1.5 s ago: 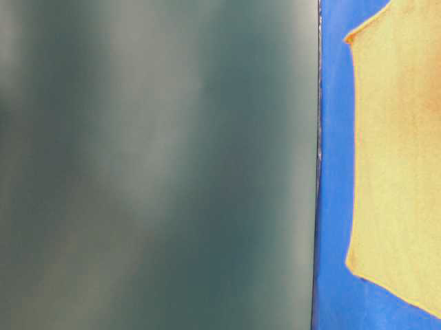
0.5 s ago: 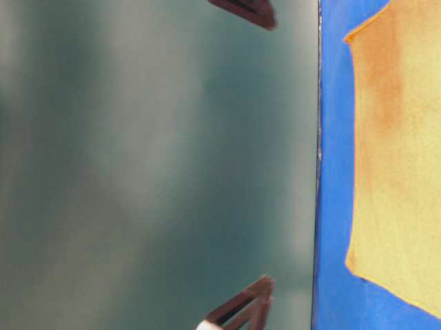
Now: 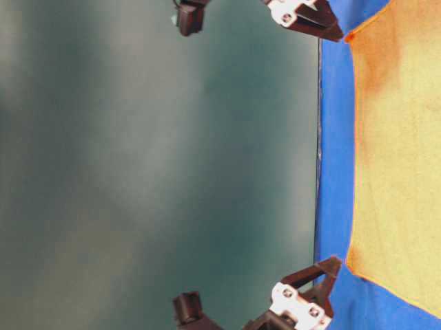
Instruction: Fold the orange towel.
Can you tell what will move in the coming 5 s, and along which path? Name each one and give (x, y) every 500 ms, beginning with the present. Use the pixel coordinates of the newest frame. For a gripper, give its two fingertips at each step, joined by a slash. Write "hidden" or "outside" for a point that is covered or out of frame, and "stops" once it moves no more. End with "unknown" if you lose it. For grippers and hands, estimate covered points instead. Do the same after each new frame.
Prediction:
orange towel: (401, 155) (401, 155) (402, 155) (407, 156) (413, 158) (419, 159) (426, 158) stops
left gripper: (334, 257)/(340, 261) (344, 259)/(349, 263) (354, 261)/(358, 266) outside outside outside outside (440, 314)/(440, 322) (378, 295)/(395, 305) (403, 287)/(416, 296) (426, 287)/(436, 295)
right gripper: (338, 41)/(342, 36) (346, 41)/(351, 37) (355, 42)/(359, 38) outside outside outside outside outside outside outside outside

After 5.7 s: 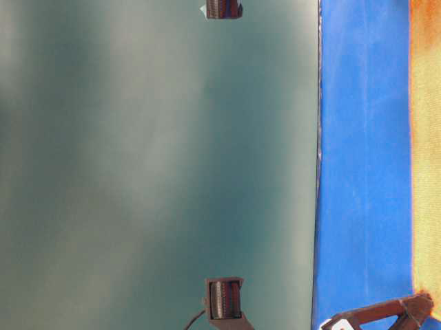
orange towel: (427, 155) (409, 166) (376, 165) (372, 141) (365, 87) (352, 61) (341, 29) (378, 22) (394, 48) (394, 98) (395, 110)
left gripper: (425, 294)/(432, 300) (370, 298)/(376, 305) (314, 302)/(321, 310) (297, 225)/(306, 232) (274, 78)/(287, 87) (278, 5)/(290, 13) (282, 0)/(294, 0) (366, 0)/(378, 0) (417, 41)/(424, 44) (440, 114)/(440, 122) (440, 123)/(440, 131)
right gripper: outside outside outside (283, 27)/(289, 24) (247, 87)/(253, 83) (251, 115)/(257, 110) outside outside outside (289, 140)/(294, 135) (294, 140)/(300, 135)

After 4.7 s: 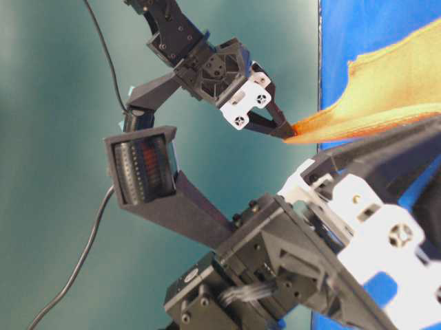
orange towel: (394, 100) (396, 118) (396, 118) (396, 118) (396, 118) (396, 118) (396, 118) (397, 118) (397, 116) (393, 114) (392, 112)
left gripper: (440, 115)/(440, 124) (440, 129)/(440, 136) (320, 248)/(351, 280) (234, 277)/(250, 292) (219, 271)/(230, 280) (272, 207)/(280, 212) (328, 173)/(334, 177) (349, 171)/(355, 177) (342, 177)/(347, 182) (330, 174)/(335, 178) (330, 173)/(336, 178)
right gripper: (289, 138)/(295, 133) (298, 142)/(303, 136) (238, 73)/(244, 69) outside (221, 3)/(227, 1) (280, 44)/(286, 40) (340, 67)/(346, 62) (360, 76)/(365, 71) (356, 76)/(361, 71) (347, 74)/(352, 69) (341, 68)/(346, 62)

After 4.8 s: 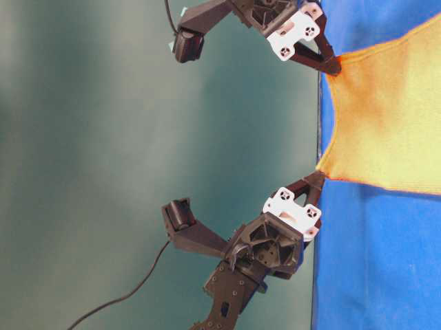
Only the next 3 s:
orange towel: (389, 113) (397, 110) (406, 107) (416, 104) (420, 103) stops
left gripper: (320, 171)/(325, 175) (350, 177)/(356, 182) (385, 186)/(390, 192) (425, 199)/(427, 205) (398, 214)/(402, 227) (329, 232)/(338, 253) (259, 250)/(274, 280)
right gripper: (336, 75)/(341, 69) (351, 54)/(356, 49) (379, 34)/(383, 29) (424, 17)/(425, 11) (395, 8)/(397, 4) (320, 6)/(324, 3) (244, 3)/(252, 3)

